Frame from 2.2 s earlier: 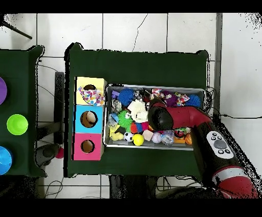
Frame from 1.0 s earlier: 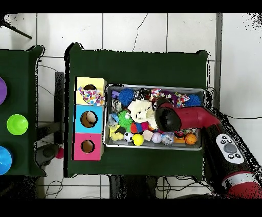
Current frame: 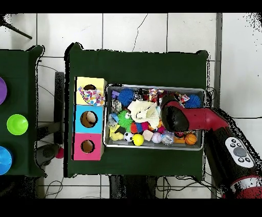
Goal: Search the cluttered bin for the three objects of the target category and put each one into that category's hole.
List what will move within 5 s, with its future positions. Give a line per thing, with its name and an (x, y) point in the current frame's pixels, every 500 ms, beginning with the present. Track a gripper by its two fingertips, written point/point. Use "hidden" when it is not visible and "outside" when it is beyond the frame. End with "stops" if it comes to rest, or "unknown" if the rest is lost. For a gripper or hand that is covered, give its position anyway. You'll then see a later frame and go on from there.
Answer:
crumpled polka-dot paper: (155, 94) (154, 94) (149, 94) (146, 94) (144, 93) (143, 93) (142, 93) (140, 92) (140, 90) (137, 88) (137, 87)
crushed red can: (142, 95) (141, 95) (138, 95) (133, 94) (131, 94) (131, 94) (130, 94) (129, 94) (128, 94) (125, 93) (124, 93)
gripper: (161, 92)/(169, 91) (159, 92)/(166, 92) (154, 92)/(162, 93) (149, 95)/(156, 96) (147, 96)/(154, 96) (145, 97)/(152, 98) (142, 95)/(150, 96) (139, 94)/(146, 95) (140, 92)/(148, 93) (138, 91)/(144, 91) (141, 91)/(141, 91)

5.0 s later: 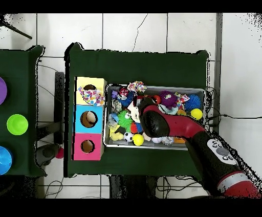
crumpled polka-dot paper: (137, 87) (137, 88) (137, 97) (123, 104) (121, 105) stops
gripper: (141, 91)/(141, 91) (141, 91)/(141, 91) (142, 104)/(142, 104) (144, 110)/(144, 110) (144, 109)/(144, 109) (136, 110)/(144, 111) (131, 113)/(139, 115) (126, 109)/(133, 111) (119, 108)/(127, 110) (116, 111)/(124, 113) (118, 114)/(126, 114)

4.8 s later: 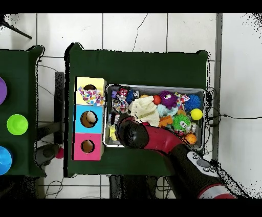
gripper: (116, 113)/(124, 114) (121, 114)/(128, 114) (125, 109)/(133, 110) (133, 102)/(141, 103) (131, 104)/(138, 105) (122, 108)/(129, 110) (117, 108)/(124, 110) (115, 109)/(123, 111) (118, 112)/(126, 114) (123, 112)/(131, 113) (127, 107)/(135, 108)

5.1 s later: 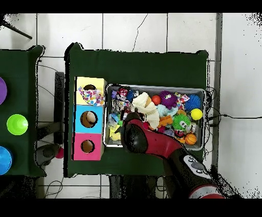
crumpled polka-dot paper: (122, 106) (122, 106) (121, 107) (119, 107) (118, 106) (117, 107) (118, 111) (120, 114) (120, 113) (117, 107) (112, 105)
gripper: (128, 107)/(136, 108) (131, 106)/(138, 108) (125, 106)/(132, 107) (118, 106)/(125, 108) (120, 108)/(120, 108) (118, 111)/(118, 111) (122, 116)/(122, 116) (127, 119)/(127, 119) (128, 115)/(128, 115) (126, 109)/(126, 109) (118, 107)/(118, 107)

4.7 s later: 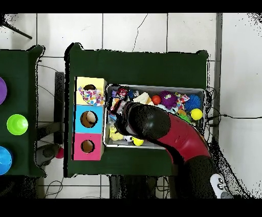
crumpled polka-dot paper: (116, 105) (110, 104) (104, 103) (98, 103) (94, 105) (90, 106) (84, 110) (89, 102) (99, 88) (103, 81) (95, 87)
gripper: (122, 107)/(122, 107) (114, 107)/(114, 107) (108, 107)/(108, 107) (102, 109)/(102, 109) (98, 112)/(98, 112) (93, 112)/(93, 112) (85, 116)/(85, 116) (95, 104)/(95, 104) (108, 90)/(108, 90) (107, 86)/(107, 86) (99, 91)/(99, 91)

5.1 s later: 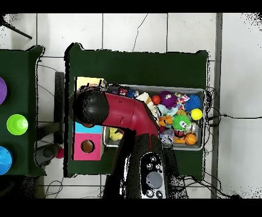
crumpled polka-dot paper: (94, 88) (94, 87) (95, 83) (97, 81) (97, 84) (96, 88) (96, 93) (95, 97) (94, 99) (94, 98) (97, 93)
crumpled polka-dot paper: (91, 96) (91, 96) (91, 96) (91, 96) (91, 96) (91, 96) (90, 97) (87, 98) (84, 99) stops
gripper: (98, 92)/(98, 92) (98, 92)/(98, 92) (98, 86)/(98, 86) (99, 86)/(99, 86) (99, 88)/(99, 88) (99, 93)/(99, 93) (100, 97)/(100, 97) (98, 99)/(98, 99) (96, 102)/(96, 102) (95, 103)/(95, 103) (100, 96)/(100, 96)

